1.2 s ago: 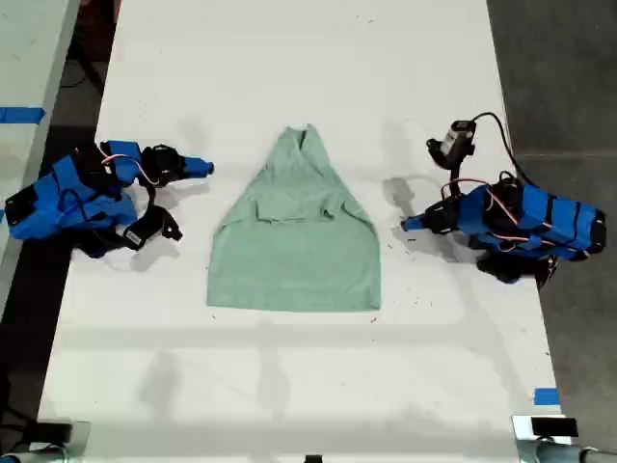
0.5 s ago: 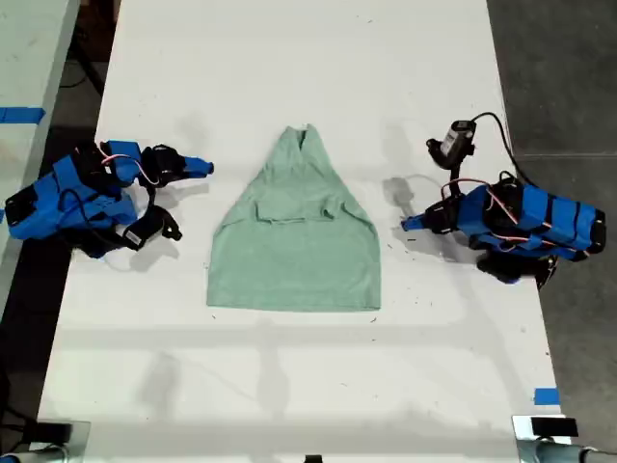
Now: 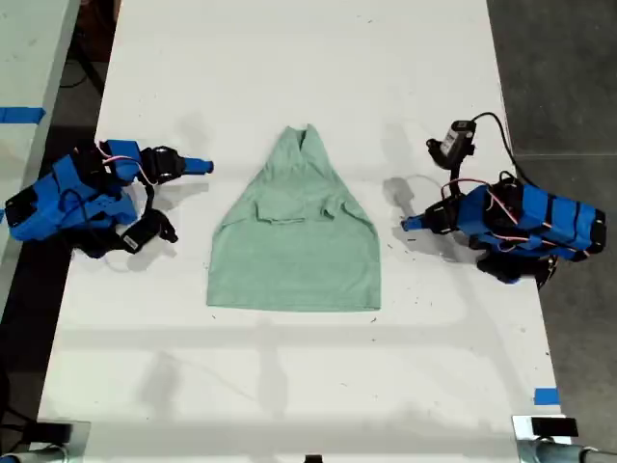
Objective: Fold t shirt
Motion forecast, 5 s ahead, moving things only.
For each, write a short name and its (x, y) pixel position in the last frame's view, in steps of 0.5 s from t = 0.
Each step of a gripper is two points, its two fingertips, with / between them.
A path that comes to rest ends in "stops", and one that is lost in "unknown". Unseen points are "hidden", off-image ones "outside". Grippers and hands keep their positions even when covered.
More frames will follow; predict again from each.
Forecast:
robot's left gripper: (210, 170)/(213, 170) (220, 205)/(224, 201) (216, 211)/(216, 211) (207, 204)/(208, 204) (207, 209)/(207, 209) (207, 208)/(207, 208) (207, 209)/(208, 208) (215, 203)/(215, 203) (215, 178)/(217, 177) (217, 195)/(220, 193) (217, 199)/(220, 197)
robot's right gripper: (410, 223)/(407, 225) (413, 220)/(410, 219) (406, 224)/(394, 221) (386, 254)/(365, 255) (380, 245)/(378, 245) (313, 243)/(310, 244) (342, 222)/(311, 229) (401, 235)/(399, 235) (409, 231)/(402, 231) stops

